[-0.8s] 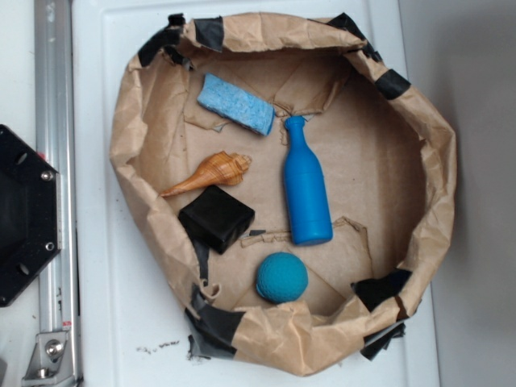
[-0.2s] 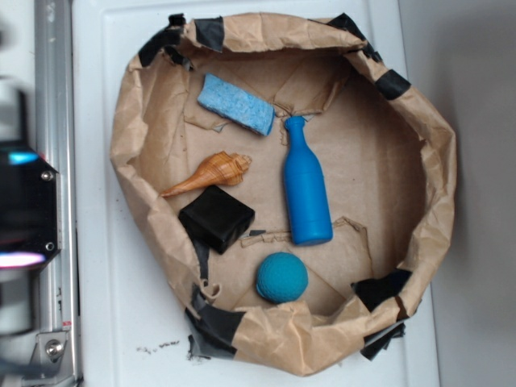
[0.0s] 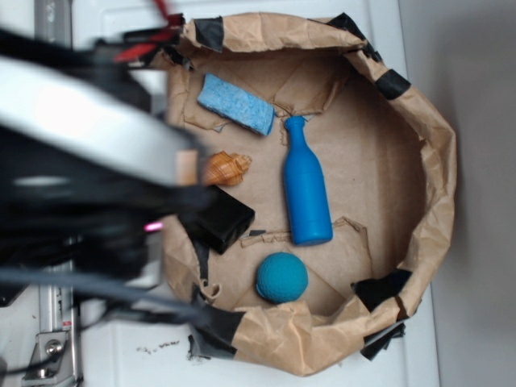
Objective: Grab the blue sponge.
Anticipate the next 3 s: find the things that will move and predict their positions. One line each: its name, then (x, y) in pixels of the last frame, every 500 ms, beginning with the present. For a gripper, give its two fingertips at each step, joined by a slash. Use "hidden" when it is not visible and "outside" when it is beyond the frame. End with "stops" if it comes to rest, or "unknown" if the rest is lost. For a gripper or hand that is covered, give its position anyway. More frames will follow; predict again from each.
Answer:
blue plastic bottle: (306, 187) (306, 187) (305, 184) (302, 177) (301, 173) hidden hidden
orange conch shell: (213, 172) (213, 172) (220, 172) (238, 173) (248, 173) stops
black box: (217, 219) (217, 219) (217, 221) (219, 228) (220, 231) (221, 229) (222, 227)
robot gripper: (149, 89)/(145, 262) (198, 76)/(188, 199) (226, 71)/(212, 164) (222, 77)/(207, 170) (233, 85)/(220, 175) (268, 97)/(257, 178) (302, 109)/(294, 181)

